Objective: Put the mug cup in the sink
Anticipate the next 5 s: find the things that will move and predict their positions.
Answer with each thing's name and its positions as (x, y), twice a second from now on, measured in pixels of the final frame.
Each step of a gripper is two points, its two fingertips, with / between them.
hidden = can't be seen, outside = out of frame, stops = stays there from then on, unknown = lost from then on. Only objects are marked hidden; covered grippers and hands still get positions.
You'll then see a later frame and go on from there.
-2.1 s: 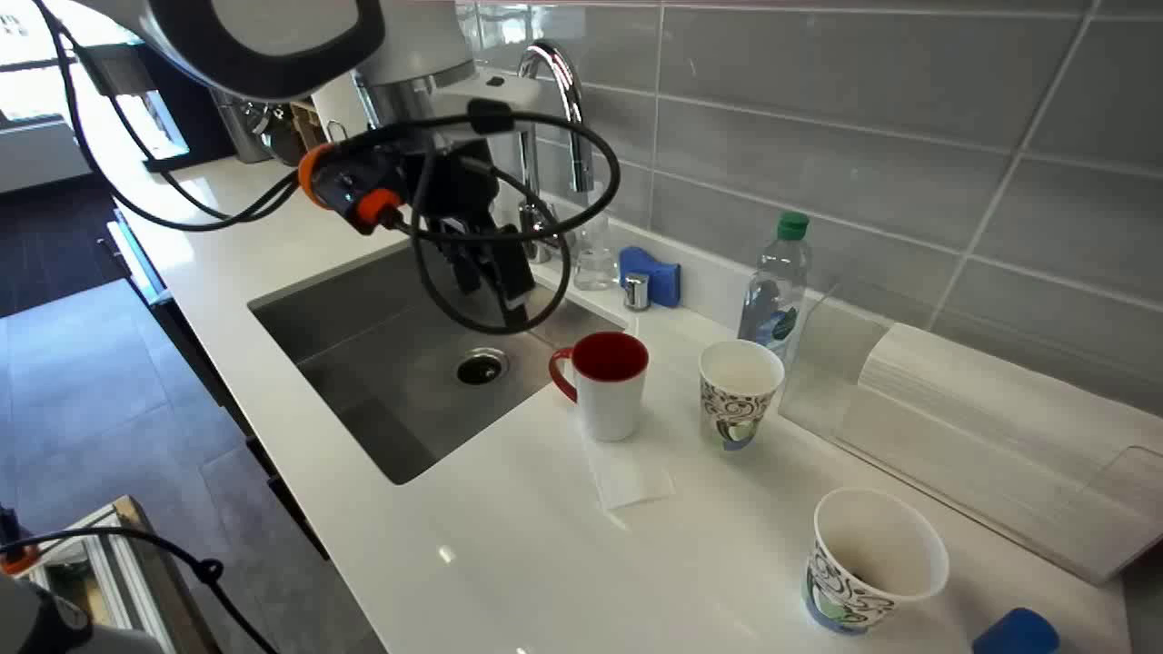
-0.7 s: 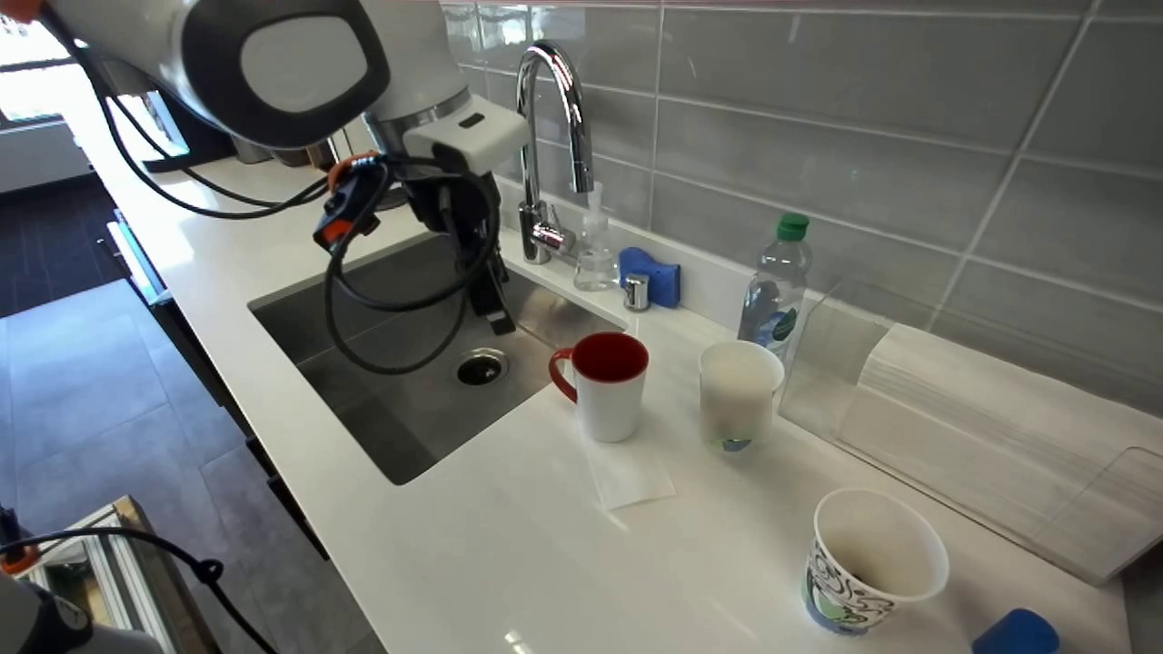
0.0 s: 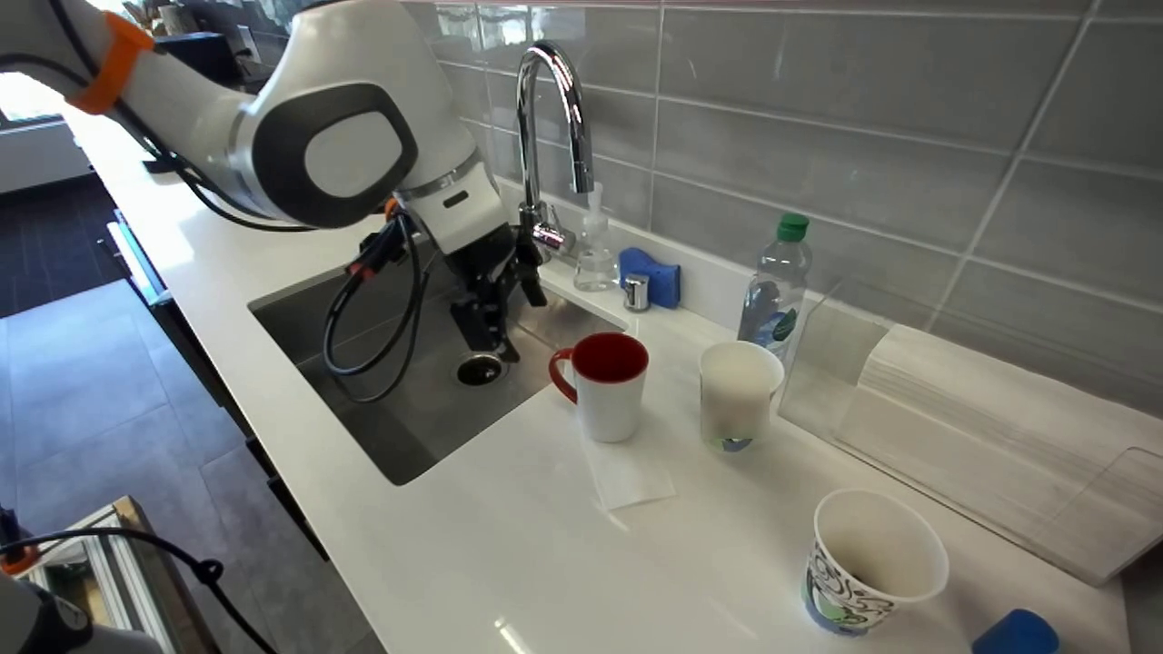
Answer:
gripper: (514, 358)/(539, 306) (524, 365)/(556, 313) (515, 376)/(551, 326) (520, 383)/(556, 336) (536, 394)/(569, 351) (557, 399)/(573, 378) (559, 400)/(571, 384) (563, 395)/(570, 386) (564, 390)/(571, 382) (566, 364)/(573, 355) (566, 366)/(574, 357)

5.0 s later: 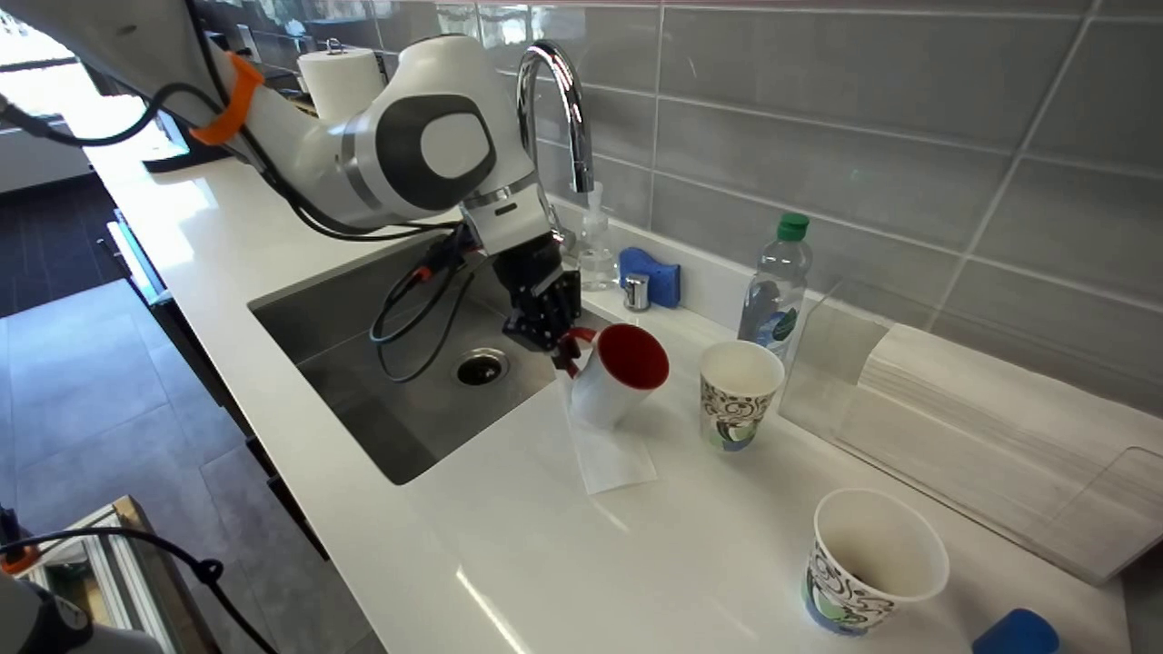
white mug with red handle: (614, 374) (607, 383) (601, 388) (597, 389) (596, 389) (596, 389) (597, 388) (599, 388) (600, 380) (597, 354) (540, 343)
gripper: (566, 366)/(574, 357) (559, 390)/(566, 381) (557, 395)/(564, 386) (546, 413)/(570, 388) (524, 413)/(564, 377) (528, 398)/(568, 361) (541, 395)/(566, 372) (550, 388)/(558, 380) (551, 386)/(559, 378) (552, 354)/(561, 346) (487, 355)/(492, 345)

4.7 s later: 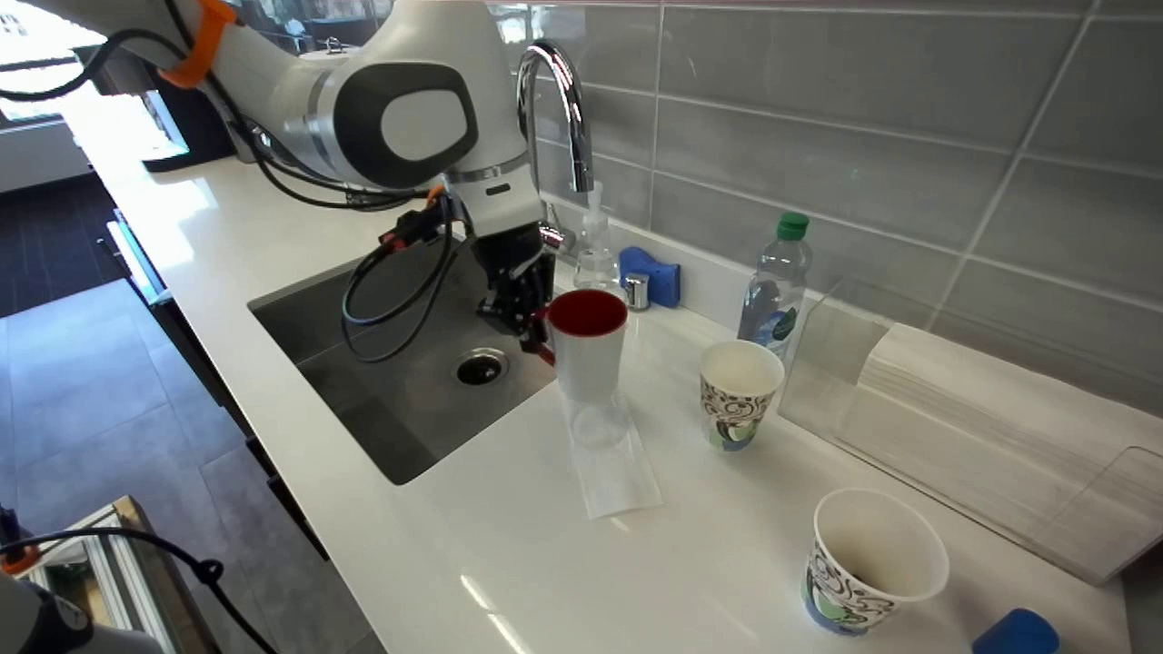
white mug with red handle: (585, 343) (505, 343) (471, 343) (456, 338) (391, 313) (409, 289) (412, 297) stops
gripper: (534, 351)/(541, 342) (445, 360)/(449, 351) (416, 365)/(418, 356) (406, 364)/(406, 355) (347, 339)/(343, 334) (386, 316)/(378, 313) (406, 325)/(396, 324) stops

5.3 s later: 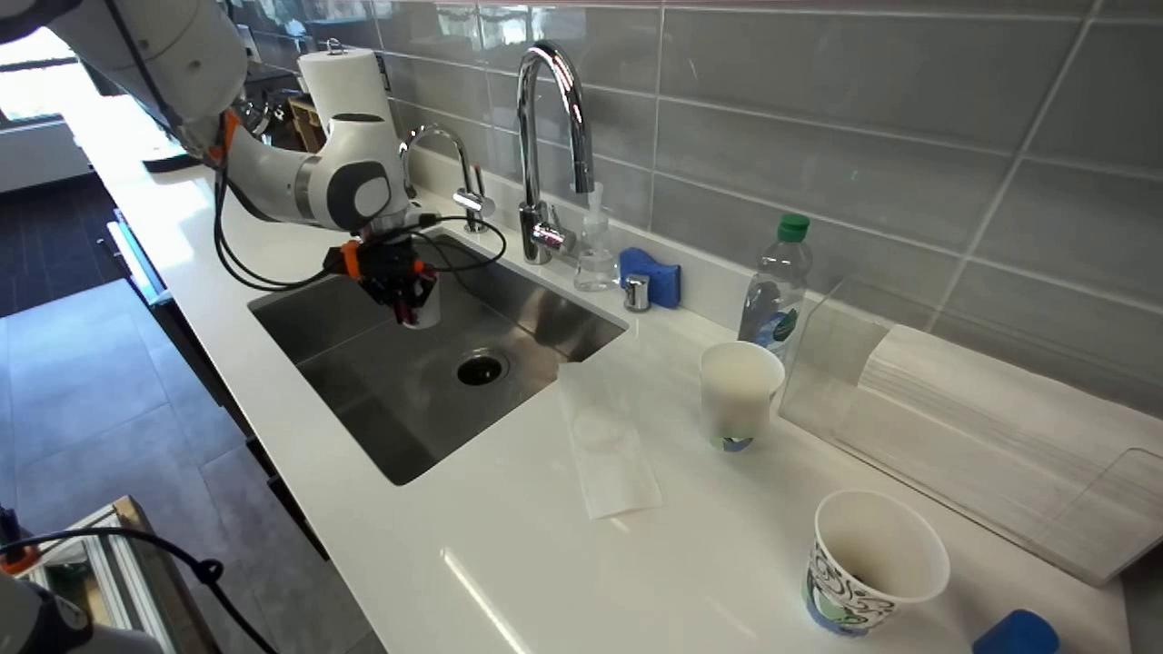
gripper: (413, 321)/(404, 321) (436, 324)/(427, 324) (440, 310)/(431, 310) (439, 317)/(430, 318) (442, 318)/(434, 319) (446, 318)/(437, 319) (446, 318)/(438, 319) (446, 318)/(438, 319) (448, 318)/(437, 320) (457, 316)/(424, 321) (446, 301)/(402, 306)

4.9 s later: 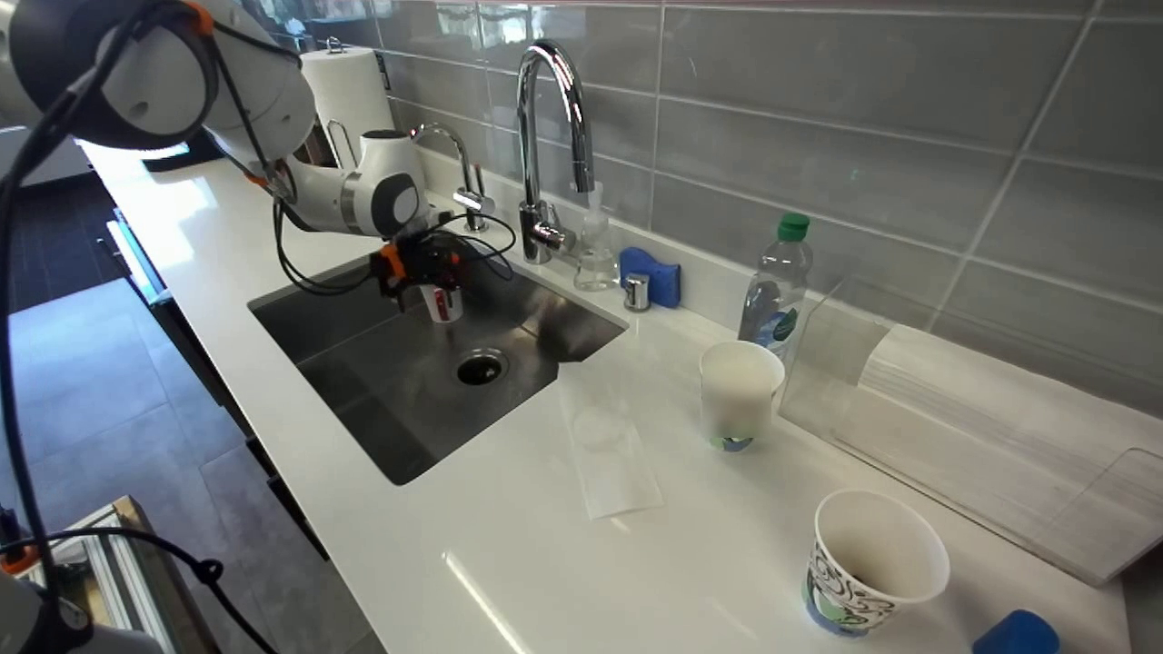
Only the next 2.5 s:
gripper: (448, 304)/(405, 310) (420, 272)/(372, 270) (383, 207)/(336, 196) (370, 189)/(324, 177) (372, 190)/(326, 179) (394, 168)/(356, 152)

